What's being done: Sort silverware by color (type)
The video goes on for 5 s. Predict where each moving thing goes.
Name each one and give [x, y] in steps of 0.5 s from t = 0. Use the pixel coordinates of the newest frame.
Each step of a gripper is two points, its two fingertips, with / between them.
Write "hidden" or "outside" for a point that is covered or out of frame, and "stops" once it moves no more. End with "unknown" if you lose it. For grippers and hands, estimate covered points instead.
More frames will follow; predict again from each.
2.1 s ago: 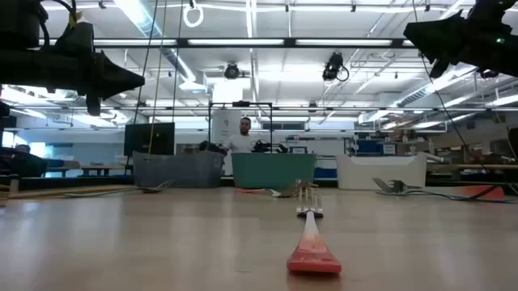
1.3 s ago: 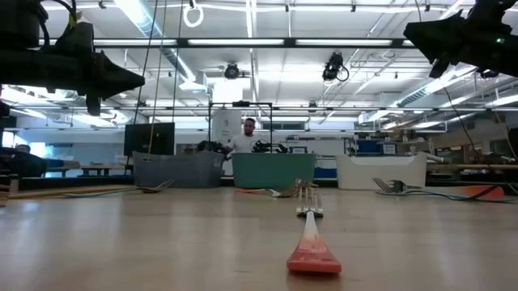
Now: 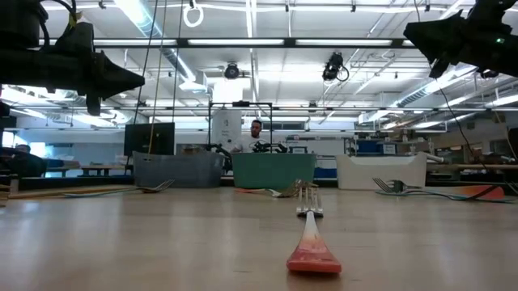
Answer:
orange-handled fork: [449, 191] [449, 191] [449, 191] [449, 191] [449, 191] [449, 191] [449, 191] [449, 191] [449, 191] [450, 191] [431, 174]
robot's right gripper: [407, 28]/[405, 33] [407, 28]/[405, 33] [409, 25]/[407, 33] [412, 25]/[411, 31] [414, 30]/[414, 38] [403, 47]/[405, 52] [419, 117]/[425, 122] [420, 148]/[427, 152] [416, 165]/[422, 168] [421, 189]/[427, 190] [415, 185]/[416, 185]

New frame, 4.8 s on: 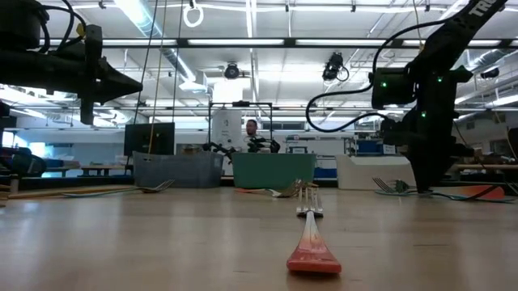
orange-handled fork: [451, 191] [402, 148] [385, 144] hidden hidden hidden hidden hidden hidden hidden hidden
blue-handled fork: [120, 191] [120, 191] [120, 191] [120, 191] [120, 191] [120, 191] [120, 191] [120, 191] [120, 191] [118, 191] [170, 144]
robot's left gripper: [143, 90]/[143, 89] [145, 67]/[145, 66] [164, 79]/[164, 78] [170, 100]/[171, 100] [136, 124]/[136, 123] [132, 160]/[133, 159] [146, 159]/[147, 158] [135, 173]/[137, 172] [127, 188]/[131, 188] [127, 195]/[129, 195] [188, 143]/[188, 143]
robot's right gripper: [423, 196]/[426, 196] [372, 139]/[372, 139] [369, 138]/[369, 138] [373, 153]/[376, 151] [369, 123]/[372, 123] stops

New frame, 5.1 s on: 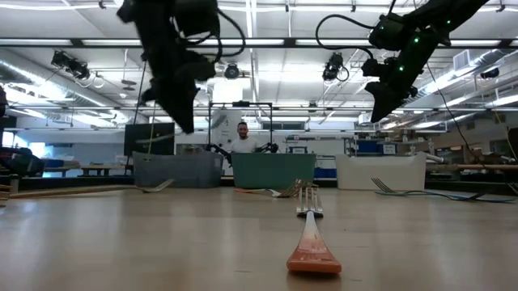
blue-handled fork: [183, 133] [173, 129] [184, 133] hidden hidden hidden hidden hidden hidden hidden hidden
gold fork: [295, 190] [295, 190] [295, 190] [295, 190] [295, 190] [295, 190] [295, 190] [295, 190] [297, 189] [308, 188] [309, 188]
robot's left gripper: [190, 128]/[191, 128] [179, 128]/[180, 128] [185, 149]/[185, 149] [180, 148]/[180, 149] [174, 120]/[175, 117] [171, 78]/[172, 74] [168, 69]/[170, 64] [169, 69]/[170, 64] [169, 70]/[170, 65] [170, 69]/[172, 65] [175, 68]/[177, 64]
robot's right gripper: [372, 122]/[375, 121] [370, 122]/[374, 122] [366, 121]/[370, 123] [356, 115]/[361, 118] [323, 105]/[328, 111] [292, 137]/[298, 144] [279, 165]/[288, 172] [283, 180]/[294, 185] [296, 197]/[304, 199] [303, 188]/[304, 189] [298, 181]/[304, 184]

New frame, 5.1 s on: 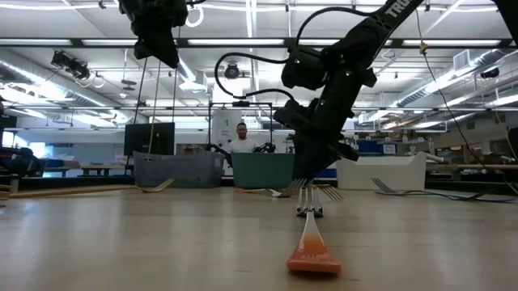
gold fork: [309, 188] [309, 188] [316, 188] [307, 177] [293, 163] [280, 149] hidden hidden hidden hidden hidden
robot's left gripper: [175, 68]/[177, 64] [175, 68]/[177, 64] [175, 68]/[177, 64] [175, 68]/[177, 64] [176, 76]/[178, 72] [178, 84]/[180, 80] [170, 86]/[172, 83] [147, 108]/[150, 105] [124, 159]/[129, 157] [117, 175]/[122, 174] [193, 140]/[196, 137]
robot's right gripper: [295, 180]/[303, 183] [291, 190]/[301, 192] [306, 199]/[308, 199] [306, 180]/[307, 181] [272, 110]/[273, 110] [280, 145]/[281, 145] [281, 146]/[285, 146] [301, 89]/[306, 92] [341, 81]/[346, 86] [344, 84]/[350, 89] [344, 81]/[350, 88]

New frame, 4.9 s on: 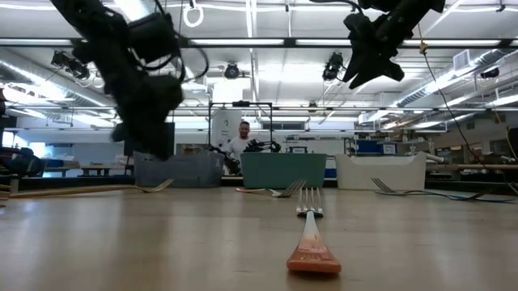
orange-handled fork: [269, 191] [269, 191] [269, 191] [269, 191] [269, 191] [269, 191] [279, 156] [291, 113] [303, 70] [307, 52] [306, 55]
robot's left gripper: [172, 156]/[176, 153] [235, 116]/[235, 115] [273, 138]/[270, 139] [274, 159]/[268, 162] [271, 182]/[263, 186] [262, 202]/[256, 204] [258, 180]/[257, 180] [270, 124]/[270, 124] [307, 67]/[307, 67] [314, 41]/[314, 41] [310, 50]/[310, 50]
robot's right gripper: [344, 81]/[350, 88] [344, 81]/[350, 87] [344, 81]/[350, 87] [344, 81]/[350, 88] [346, 82]/[352, 89] [347, 83]/[353, 89] [347, 83]/[353, 89] [345, 79]/[351, 86] [322, 53]/[327, 63] [314, 42]/[318, 51] [308, 29]/[311, 39]

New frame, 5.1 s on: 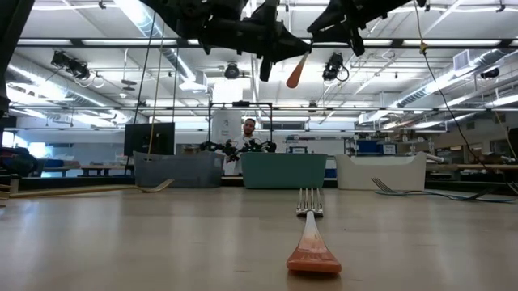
orange-handled fork: [306, 57] [305, 56] [334, 91] [362, 131] [375, 147] [388, 155] hidden hidden hidden hidden hidden
robot's left gripper: [310, 50]/[310, 50] [310, 50]/[310, 49] [301, 62]/[303, 56] [293, 82]/[295, 77] [292, 83]/[294, 78] [291, 86]/[293, 81] [279, 98]/[281, 93] stops
robot's right gripper: [309, 32]/[312, 41] [311, 38]/[311, 39] [327, 65]/[327, 66] [353, 122]/[353, 121] [357, 108]/[358, 108] [381, 141]/[382, 139] [388, 123]/[392, 124] [405, 137]/[409, 140] [414, 169]/[421, 171] [416, 186]/[424, 187] [429, 200]/[432, 200]

